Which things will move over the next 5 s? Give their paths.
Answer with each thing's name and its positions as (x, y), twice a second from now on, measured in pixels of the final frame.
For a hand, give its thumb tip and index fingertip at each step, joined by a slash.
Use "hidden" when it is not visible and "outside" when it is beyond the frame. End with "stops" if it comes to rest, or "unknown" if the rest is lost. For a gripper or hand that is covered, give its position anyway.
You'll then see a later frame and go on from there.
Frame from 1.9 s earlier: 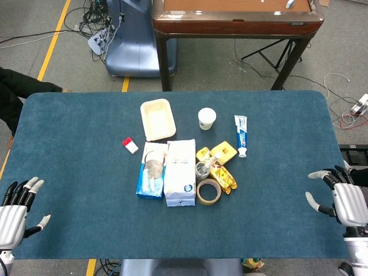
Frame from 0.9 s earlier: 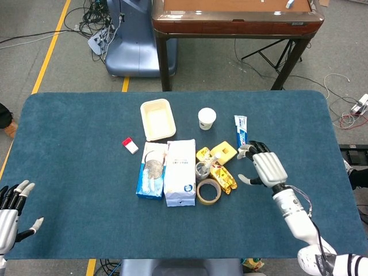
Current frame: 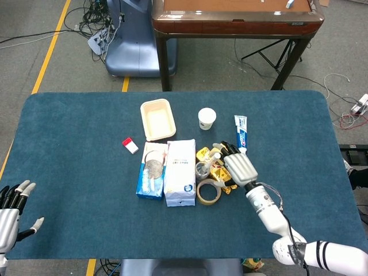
clear test tube with white cap: (209, 163) (206, 170) (205, 172) (205, 171) (205, 171) (206, 168) (219, 159) (239, 148) (244, 150) (255, 149) (258, 150)
right robot hand: (214, 183)/(213, 145) (206, 181)/(202, 157) (203, 177)/(201, 161) (204, 176)/(202, 165) (204, 176)/(203, 166) (205, 171)/(204, 163) (218, 162)/(218, 155) (238, 152)/(238, 145) (244, 152)/(243, 148) (254, 151)/(253, 145) (256, 153)/(256, 147)

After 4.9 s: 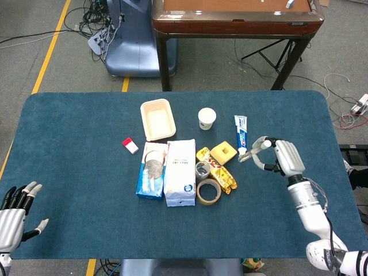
clear test tube with white cap: (255, 151) (264, 147) (266, 148) (266, 149) (267, 151) (262, 153) (246, 154) (223, 154) (211, 156) (205, 163) (204, 169)
right robot hand: (254, 154)/(253, 148) (263, 150)/(263, 144) (263, 151)/(264, 145) (264, 152)/(264, 146) (264, 154)/(265, 147) (261, 156)/(260, 150) (245, 158)/(245, 151) (224, 158)/(222, 150) (211, 160)/(210, 153) (204, 168)/(203, 158) (207, 176)/(207, 156)

